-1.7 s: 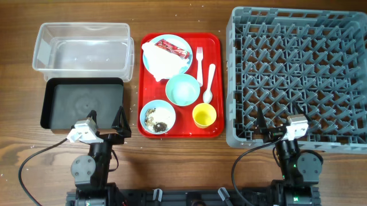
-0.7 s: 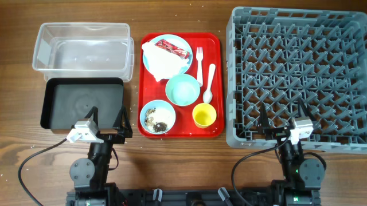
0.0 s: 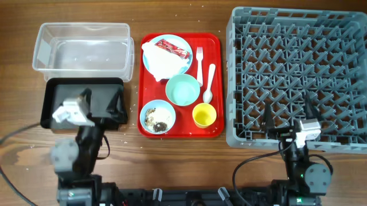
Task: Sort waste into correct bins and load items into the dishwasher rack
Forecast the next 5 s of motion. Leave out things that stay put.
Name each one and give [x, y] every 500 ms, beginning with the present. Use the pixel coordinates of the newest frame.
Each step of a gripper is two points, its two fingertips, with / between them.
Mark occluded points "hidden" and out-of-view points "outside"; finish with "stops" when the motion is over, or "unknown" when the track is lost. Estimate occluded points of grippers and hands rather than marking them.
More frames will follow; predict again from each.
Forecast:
white napkin: [163, 61] [163, 61] [157, 56] [147, 47] [138, 38] [107, 55] [100, 58] stops
red wrapper: [172, 49] [172, 49] [166, 44] [157, 35] [148, 27] [116, 45] [110, 49] [110, 49] [110, 49] hidden hidden
yellow cup: [204, 115] [204, 115] [204, 115] [204, 115] [204, 115] [204, 115] [205, 115] [207, 114] [206, 103] [203, 77] [217, 77]
robot's left gripper: [90, 89]/[120, 89] [117, 30]/[147, 26] [153, 40]/[179, 34] [157, 57]/[171, 51] [137, 20]/[137, 20] [84, 48]/[97, 38] [152, 67]/[170, 65] [189, 108]/[200, 113] [198, 107]/[198, 107] [193, 67]/[193, 67] [193, 69]/[193, 63]
robot's right gripper: [268, 99]/[305, 94] [267, 67]/[302, 61] [253, 70]/[281, 70] [252, 73]/[280, 73] [252, 73]/[280, 73] [252, 72]/[280, 73] [252, 72]/[280, 72] [252, 72]/[280, 72] [248, 71]/[275, 70] [209, 79]/[213, 61] [209, 70]/[212, 60]

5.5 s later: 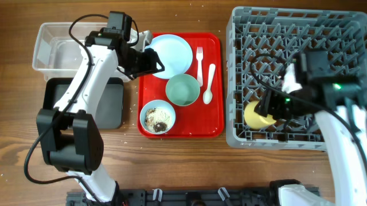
yellow cup: [259, 115] [245, 128] stops
green bowl: [182, 90] [182, 90] [182, 90] [267, 34] [272, 15] [270, 15] [267, 16] [260, 18] [259, 20] [259, 23] hidden
robot's left gripper: [155, 71]/[164, 69] [145, 71]/[158, 69] [109, 60]/[127, 52] stops
robot's right gripper: [258, 111]/[276, 117] [240, 97]/[263, 102] [193, 89]/[204, 89] [293, 45]/[293, 45] [282, 17]/[282, 17] [239, 31]/[251, 24] [281, 13]/[298, 23] [271, 29]/[271, 29] [281, 8]/[282, 8] [273, 22]/[273, 22] [234, 32]/[250, 22]

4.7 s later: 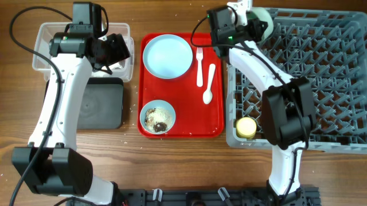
green bowl: [259, 23] hidden [245, 44] stops
light blue bowl: [158, 117] [158, 117] [158, 117] [158, 116] [109, 95] [106, 83] [94, 74] [131, 77] [150, 86] [162, 95] [170, 101]
rice and food scraps: [158, 120] [158, 120] [158, 120] [158, 118] [105, 97] [101, 100] [94, 103] stops
robot's left gripper: [107, 59]/[126, 51] [114, 67]/[133, 60] [173, 116]/[189, 120] [177, 119]/[177, 119] [121, 85]/[121, 85] [104, 77]/[104, 77] [78, 63]/[78, 63] [113, 64]/[113, 64] [181, 97]/[185, 97] [109, 66]/[122, 57] [108, 67]/[123, 56]
robot's right gripper: [267, 24]/[267, 24] [247, 15]/[279, 6] [282, 32]/[316, 33] [280, 34]/[314, 35] [278, 36]/[311, 38] [277, 41]/[310, 42] [277, 43]/[309, 45] [275, 41]/[307, 43] [258, 39]/[287, 44] [181, 85]/[200, 82] [185, 101]/[185, 101]

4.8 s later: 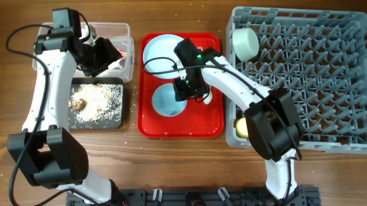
yellow cup: [245, 128] [245, 128] [245, 128] [245, 128] [245, 128] [243, 125] [240, 122] [246, 127] [250, 132] stops
light blue bowl: [169, 100] [171, 102] [172, 105] [245, 75] [282, 59] [263, 66] hidden [247, 90] stops
light blue plate: [167, 56] [167, 56] [167, 56] [167, 56] [167, 56] [167, 56] [167, 56] [167, 55] [167, 55] [167, 57] [242, 43]
robot's right gripper: [179, 100]/[188, 98] [182, 102]/[190, 99] [189, 99]/[189, 99] [302, 61]/[302, 61] [285, 63]/[285, 63] [270, 71]/[270, 71] [211, 72]/[230, 69] [216, 113]/[231, 111] [187, 49]/[201, 48] [188, 65]/[190, 65] [334, 24]/[334, 24]

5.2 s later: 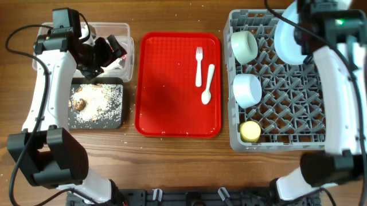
light blue plate: [292, 33] [281, 39] [269, 45] [261, 48] hidden hidden [261, 48] stops
white plastic fork: [198, 66] [198, 66] [198, 66] [202, 66] [209, 65] [236, 73] [279, 101] hidden hidden hidden [278, 114]
white plastic spoon: [208, 84] [208, 84] [208, 84] [208, 84] [208, 84] [208, 84] [208, 84] [208, 84] [208, 84] [206, 85] [273, 73]
robot's right gripper: [334, 36]/[334, 36] [285, 43]/[311, 41] [222, 36]/[249, 39] [191, 63]/[208, 66] [193, 63]/[194, 64] [256, 53]/[257, 53] [280, 95]/[287, 95] [194, 65]/[213, 65] [198, 96]/[213, 98] [201, 95]/[208, 96] [269, 68]/[279, 69]

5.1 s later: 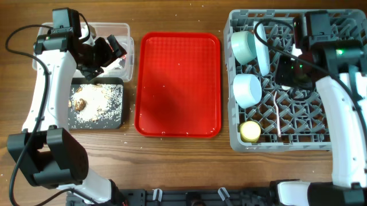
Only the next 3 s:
white plastic spoon: [290, 70] [266, 96] stops
robot's left gripper: [105, 69]/[126, 53] [105, 69]/[126, 53] [105, 69]/[126, 53] [104, 69]/[126, 53] [104, 69]/[126, 53] [99, 40]/[126, 31] [101, 104]/[131, 106]
robot's right gripper: [283, 78]/[293, 79] [277, 82]/[303, 84] [284, 60]/[322, 68] [257, 102]/[288, 97] [256, 106]/[286, 102] stops

